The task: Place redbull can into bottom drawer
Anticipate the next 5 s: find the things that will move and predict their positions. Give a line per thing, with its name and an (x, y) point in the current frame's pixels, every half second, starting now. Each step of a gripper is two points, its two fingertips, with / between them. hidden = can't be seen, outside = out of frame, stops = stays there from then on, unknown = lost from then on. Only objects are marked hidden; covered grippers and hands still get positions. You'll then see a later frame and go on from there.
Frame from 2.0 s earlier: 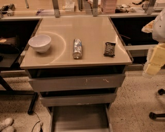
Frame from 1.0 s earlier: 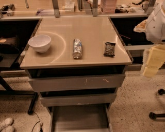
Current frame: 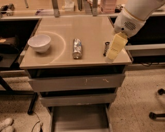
gripper with yellow fingers: (109, 62)/(112, 32) (107, 59)/(112, 30) (98, 54)/(108, 28) (93, 48)/(104, 25) (89, 47)/(102, 25) (78, 49)/(92, 30) (72, 51)/(88, 33) (63, 57)/(79, 37) (64, 55)/(81, 39) (65, 54)/(83, 41) (65, 54)/(84, 43)

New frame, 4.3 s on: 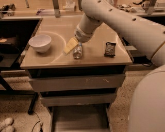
silver Red Bull can: (77, 49) (77, 49) (77, 49) (77, 49) (77, 48) (77, 49) (77, 51) (82, 53) (86, 56) (87, 58) (88, 64)
gripper with yellow fingers: (64, 54)/(83, 40) (65, 54)/(84, 42) (65, 54)/(84, 44) (67, 54)/(84, 47) (71, 53)/(81, 48) (73, 54)/(82, 49) (74, 55)/(82, 50) (78, 57)/(87, 52) (82, 61)/(91, 56) (83, 63)/(92, 57) (84, 70)/(94, 63)

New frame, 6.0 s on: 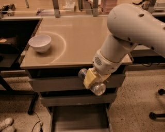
silver Red Bull can: (92, 82) (90, 89) (87, 98) (89, 104) (91, 110) (93, 114) (93, 115) (93, 117) (92, 122) (91, 122) (88, 122)
gripper with yellow fingers: (87, 88)/(98, 81) (85, 95)/(95, 88) (82, 103)/(93, 97) (85, 108)/(94, 103) (87, 113)/(96, 109) (88, 117)/(98, 113) (88, 118)/(97, 114) (88, 120)/(97, 118) (88, 123)/(97, 122) (88, 123)/(96, 123) (85, 123)/(93, 124)

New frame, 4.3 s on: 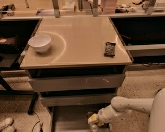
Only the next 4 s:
silver Red Bull can: (92, 122) (89, 122) (88, 123) (87, 124) stops
gripper with yellow fingers: (88, 123)/(97, 122) (86, 123)/(94, 123) (84, 124)/(92, 125) (84, 125)/(92, 125) (83, 125)/(91, 126) stops

